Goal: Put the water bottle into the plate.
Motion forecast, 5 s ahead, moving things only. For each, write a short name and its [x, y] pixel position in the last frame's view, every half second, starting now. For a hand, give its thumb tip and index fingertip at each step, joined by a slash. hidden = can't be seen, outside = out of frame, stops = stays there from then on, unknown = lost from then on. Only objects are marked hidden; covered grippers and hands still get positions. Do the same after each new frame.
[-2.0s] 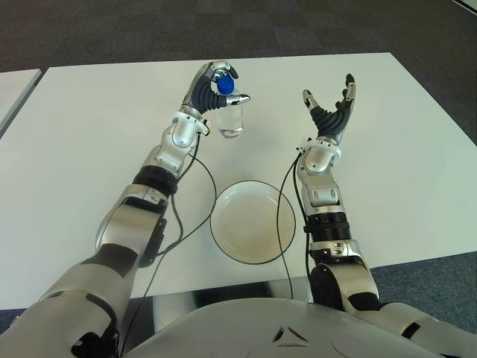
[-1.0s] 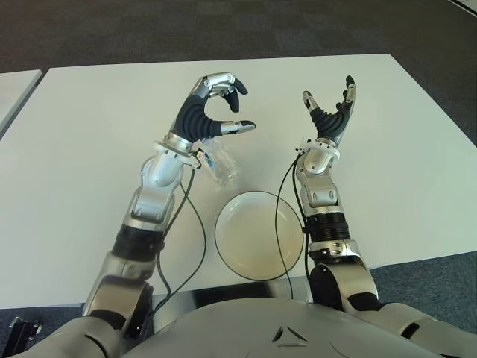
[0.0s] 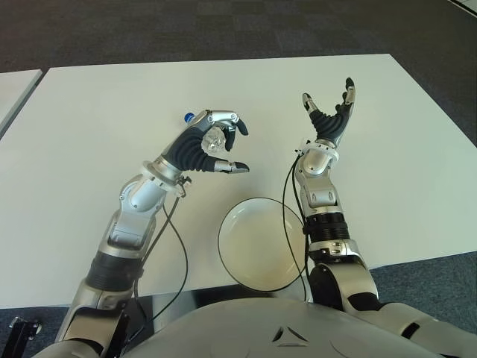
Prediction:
left robot hand: [247, 169]/[246, 133] [247, 172]/[244, 137] [247, 170]/[242, 137] [232, 150]/[220, 127] [217, 147]/[204, 129] [216, 154]/[206, 141] [215, 160]/[209, 149] [214, 161]/[209, 151] [211, 160]/[205, 153] [210, 161]/[204, 158] [207, 160]/[202, 158]
right robot hand: [305, 95]/[350, 79] [304, 95]/[349, 79] [303, 95]/[348, 78] [303, 92]/[345, 76] [300, 98]/[334, 81] [295, 123]/[308, 108] [287, 168]/[287, 153] [286, 221]/[272, 197] [284, 237]/[268, 214] [282, 237]/[267, 215] [273, 225]/[264, 206]

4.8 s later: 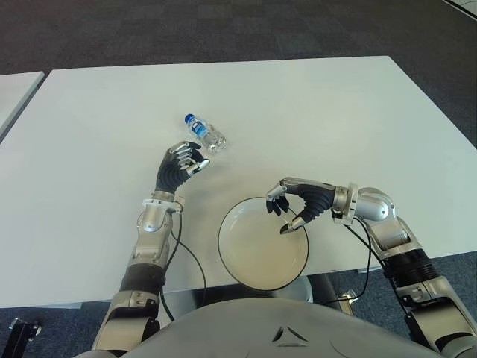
left robot hand: [208, 161]/[203, 159] [207, 159]/[201, 157] [205, 155]/[198, 152] [203, 148]/[191, 141] [200, 140]/[185, 130] [197, 135]/[182, 123] [190, 134]/[179, 131] [194, 142]/[183, 139] [194, 129]/[178, 111] [192, 108]/[171, 74] [199, 82]/[178, 38]
right robot hand: [281, 232]/[269, 211] [262, 215]/[257, 199] [252, 205]/[250, 191] [247, 202]/[245, 186] [242, 199]/[240, 181] [228, 166]/[224, 136] [211, 128]/[209, 84] [203, 123]/[200, 83] [211, 130]/[210, 95] [222, 139]/[224, 107] [226, 140]/[230, 110]

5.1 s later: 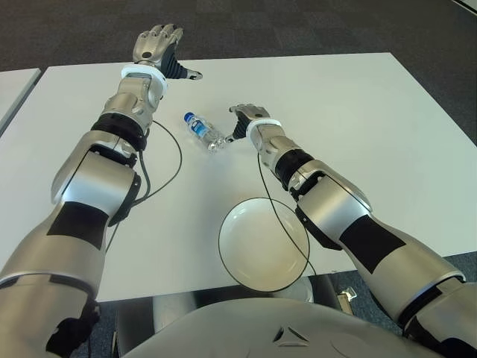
clear water bottle with blue cap: [206, 133] [206, 133] [206, 133] [206, 133] [206, 133] [205, 135] [199, 141] [201, 140] [203, 139] stops
left robot hand: [201, 76]/[180, 31] [197, 116]/[204, 78] [184, 129]/[210, 101] [179, 140]/[211, 121] [177, 141]/[209, 124] [182, 146]/[212, 127] [188, 157]/[218, 138] [192, 160]/[218, 138] [195, 161]/[219, 136] [198, 159]/[217, 134] [198, 157]/[214, 131]
right robot hand: [226, 140]/[230, 110] [224, 131]/[230, 98] [222, 121]/[232, 89] [232, 113]/[249, 80] [258, 105]/[285, 72] [277, 112]/[316, 80] [292, 114]/[342, 83] [304, 119]/[365, 83] [316, 126]/[387, 85] [326, 129]/[405, 86] [334, 130]/[414, 88]

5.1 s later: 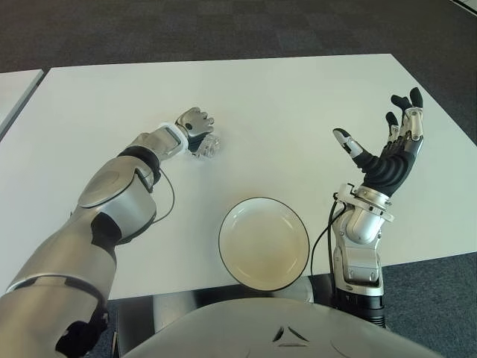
clear water bottle with blue cap: [203, 136] [203, 133] [205, 126] [207, 113] [217, 94] [230, 89] [241, 147] [239, 193] [238, 223] [242, 230] [250, 230]
left robot hand: [198, 157]/[213, 131] [203, 154]/[211, 125] [210, 144]/[210, 113] [217, 126]/[209, 93] [225, 111]/[219, 71] [235, 111]/[238, 65] [236, 172]/[256, 126] [226, 217]/[258, 179] [221, 249]/[256, 219] [228, 251]/[262, 225] [239, 249]/[271, 226]
right robot hand: [335, 131]/[415, 89] [341, 131]/[417, 90] [341, 131]/[411, 90] [337, 130]/[405, 91] [333, 130]/[398, 92] [329, 129]/[392, 93] [328, 126]/[390, 92] [327, 124]/[389, 89] [330, 123]/[392, 89] [333, 122]/[395, 88] [334, 123]/[398, 89]

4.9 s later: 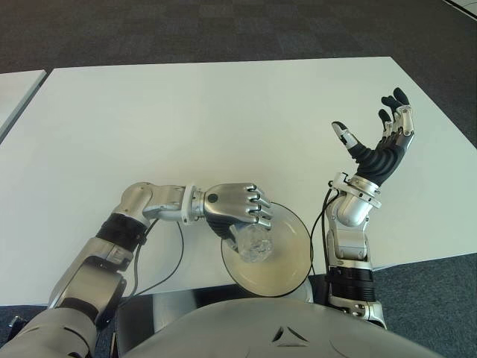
clear water bottle with blue cap: [249, 230] [256, 224] [256, 222] [252, 212] [256, 209] [266, 207] stops
white plate with dark rim: [267, 249] [267, 249] [266, 249] [260, 233] [259, 230] stops
left robot hand: [238, 251]/[270, 227] [245, 242]/[276, 222] [245, 238]/[277, 222] [239, 230]/[286, 222] [242, 225]/[292, 218] [247, 217]/[297, 203] [251, 218]/[298, 199] [260, 185]/[300, 145] [277, 129]/[304, 58] [266, 81]/[257, 11] [218, 94]/[208, 63]
right robot hand: [334, 123]/[397, 89] [335, 123]/[399, 89] [338, 122]/[402, 89] [339, 123]/[405, 90] [339, 124]/[404, 91] [340, 124]/[405, 92] [341, 124]/[406, 92] [340, 124]/[406, 92] [340, 124]/[405, 91] [332, 125]/[395, 92] [320, 130]/[370, 97]

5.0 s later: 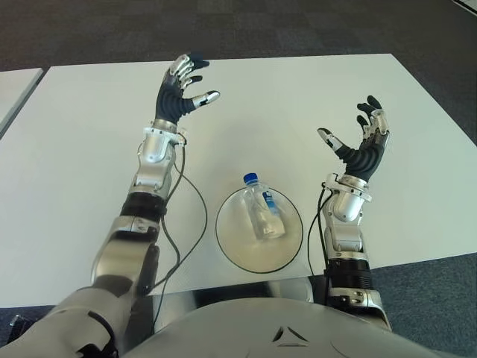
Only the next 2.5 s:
left robot hand: [218, 94]/[208, 63] [205, 120]/[192, 96] [195, 141]/[180, 123] [189, 157]/[175, 142] [183, 161]/[171, 153] [184, 163]/[174, 158]
right robot hand: [320, 130]/[370, 97] [312, 139]/[344, 114] [304, 147]/[323, 128] [297, 154]/[312, 137] [291, 156]/[302, 144] [289, 155]/[297, 147]

